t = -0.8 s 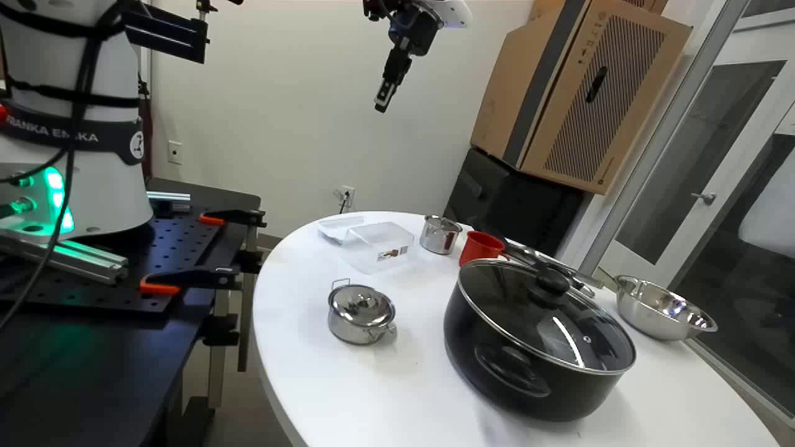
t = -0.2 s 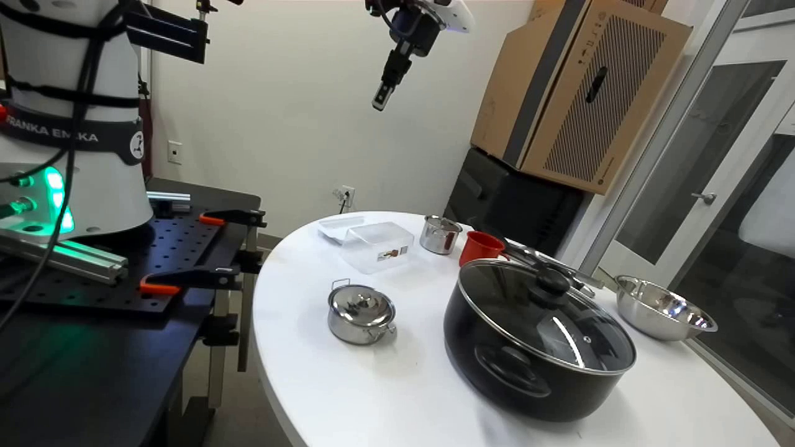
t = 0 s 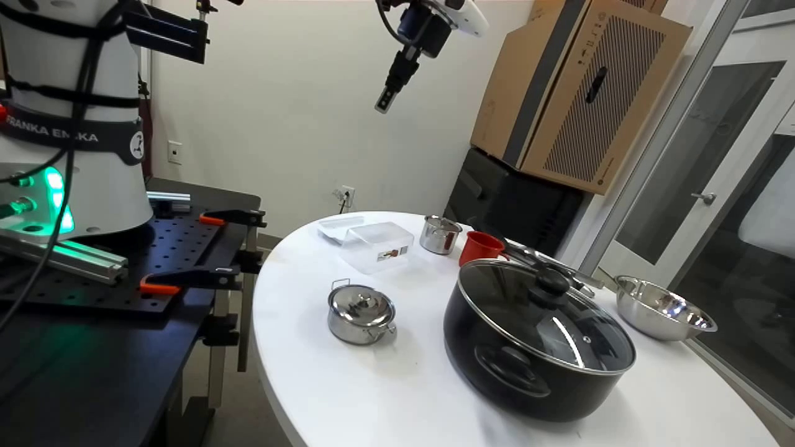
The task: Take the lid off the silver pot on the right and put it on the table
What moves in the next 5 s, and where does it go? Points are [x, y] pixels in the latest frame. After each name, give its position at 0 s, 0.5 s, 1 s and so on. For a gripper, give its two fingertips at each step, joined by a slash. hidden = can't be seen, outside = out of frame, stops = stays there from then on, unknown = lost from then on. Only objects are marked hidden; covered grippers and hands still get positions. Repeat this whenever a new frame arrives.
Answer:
gripper: [381, 113]/[383, 111] [376, 151]/[392, 144] [370, 219]/[393, 209] [363, 259]/[385, 248] [361, 260]/[383, 249] [358, 286]/[383, 271] [359, 301]/[382, 282] [355, 306]/[376, 286] [347, 311]/[368, 288] [353, 308]/[362, 298] [357, 305]/[361, 300]

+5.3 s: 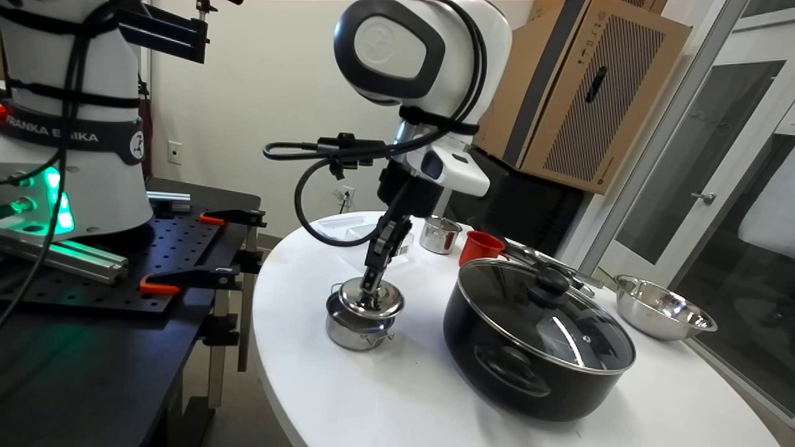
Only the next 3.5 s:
small silver lid: [371, 297] [393, 271] [406, 271] [403, 280] [393, 287] [388, 294] [391, 300] [393, 302]
gripper: [368, 291]/[372, 286] [388, 262]/[390, 258] [409, 265]/[410, 261] [402, 276]/[403, 272] [391, 282]/[392, 278] [385, 287]/[387, 284] [390, 293]/[393, 289] [390, 295]/[399, 283]

